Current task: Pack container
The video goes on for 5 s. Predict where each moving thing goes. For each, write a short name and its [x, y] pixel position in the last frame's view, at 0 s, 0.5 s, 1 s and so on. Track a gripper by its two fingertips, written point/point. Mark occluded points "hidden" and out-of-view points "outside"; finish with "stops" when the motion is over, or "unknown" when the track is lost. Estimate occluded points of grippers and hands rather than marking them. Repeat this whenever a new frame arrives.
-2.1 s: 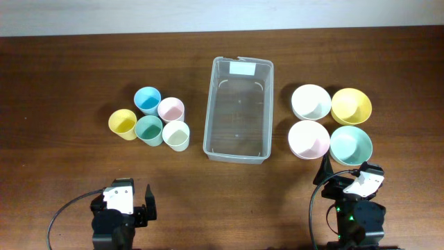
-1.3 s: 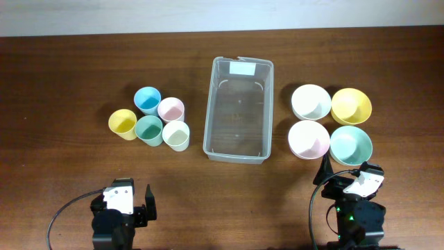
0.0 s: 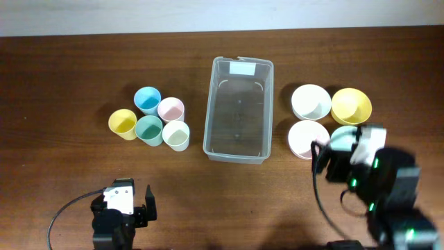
green bowl: [350, 146] [350, 146] [350, 146] [350, 146] [349, 135] [347, 108] [278, 80] [239, 83] [239, 90] stops
robot's right gripper: [313, 139]/[349, 142] [343, 115]/[376, 132] [363, 138]/[386, 161] [356, 150]/[370, 168] [358, 160]/[358, 160] [368, 126]/[369, 126] [278, 74]/[278, 74] [252, 85]/[254, 86] [283, 65]/[298, 72] [377, 90]/[392, 105] [362, 113]/[370, 121]

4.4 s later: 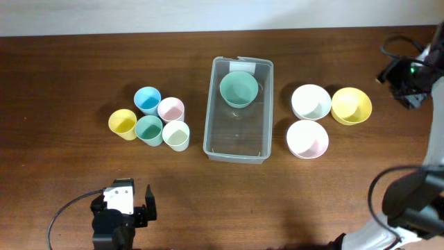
yellow bowl: [351, 106] [351, 106] [356, 102] [366, 59] [286, 63] [238, 73] [237, 88] stops
white bowl: [311, 102] [311, 102] [311, 102] [311, 102] [311, 102] [311, 102] [311, 102] [311, 102] [311, 102] [300, 75] [271, 62]
robot's right gripper: [377, 80]/[392, 96] [363, 111]/[375, 122] [364, 116]/[364, 116] [374, 70]/[374, 71] [260, 61]/[260, 61] [254, 73]/[254, 73] [287, 68]/[294, 71] [332, 83]/[346, 92] [322, 107]/[329, 113] [317, 102]/[317, 103] [276, 65]/[276, 65]

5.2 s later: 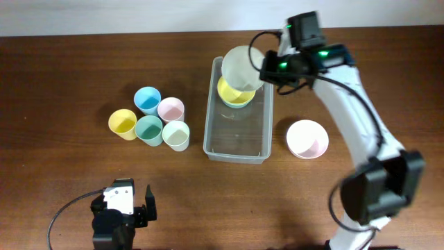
white bowl: [244, 68] [237, 79] [236, 87] stops
pink bowl: [307, 139] [307, 139] [307, 139] [307, 139] [306, 136] [297, 107] [274, 72] [238, 74] [233, 85] stops
robot's right gripper: [260, 73]/[260, 73] [246, 78]/[255, 81] [302, 68]/[312, 73] [321, 120]/[330, 124] [319, 146]/[325, 150] [317, 125]/[317, 125] [272, 69]/[272, 69] [251, 79]/[254, 80] [251, 78]/[251, 78] [250, 85]/[255, 86] [324, 36]/[345, 46]

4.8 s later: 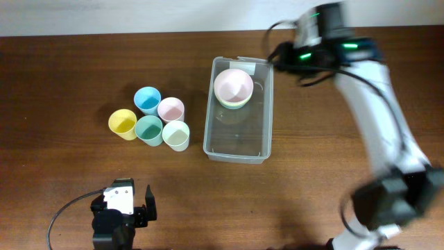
yellow cup: [123, 124] [123, 124] [123, 124] [123, 124] [123, 124] [124, 124] [131, 116] [147, 97] [164, 80] [212, 100] [257, 119]
robot's left gripper: [111, 190]/[148, 188] [108, 189]/[146, 186] [133, 160]/[169, 169] [113, 135]/[150, 130] [95, 115]/[127, 103] [100, 131]/[118, 121] [110, 130]/[116, 127] [112, 129]/[112, 129] [158, 82]/[158, 82] [242, 102]/[242, 102] [242, 108]/[250, 114]
robot's right gripper: [276, 55]/[291, 60] [364, 44]/[390, 67] [367, 46]/[393, 69] stops

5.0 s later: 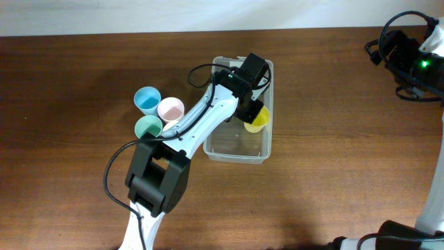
blue cup: [148, 101] [148, 101] [148, 101] [148, 101] [148, 103] [145, 69] [245, 90] [255, 108] [257, 114] stops
robot's left gripper: [243, 109]/[250, 113] [204, 69]/[228, 79] [120, 89]/[143, 86] [131, 105]/[150, 102] [141, 108]/[141, 108] [135, 73]/[136, 73] [232, 84]/[233, 85] [245, 99]/[245, 100] [232, 96]/[246, 105] [154, 80]/[177, 84] [149, 101]/[167, 101]

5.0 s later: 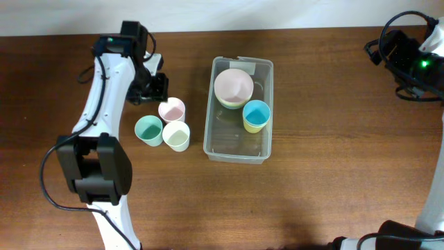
pink cup: [172, 111] [172, 108] [182, 98] [219, 100] [229, 119] stops
green cup: [149, 131] [149, 131] [149, 131] [149, 131] [149, 131] [149, 131] hidden hidden [150, 127] [153, 112] [157, 96]
robot's left gripper: [149, 101]/[167, 101] [159, 112]/[166, 112] [157, 83]/[157, 83] [208, 93]/[209, 93] [219, 112]/[220, 112] [215, 109]/[224, 113] [181, 79]/[207, 88] [131, 111]/[157, 112] [128, 140]/[150, 137] [141, 143]/[142, 143] [150, 100]/[150, 100]

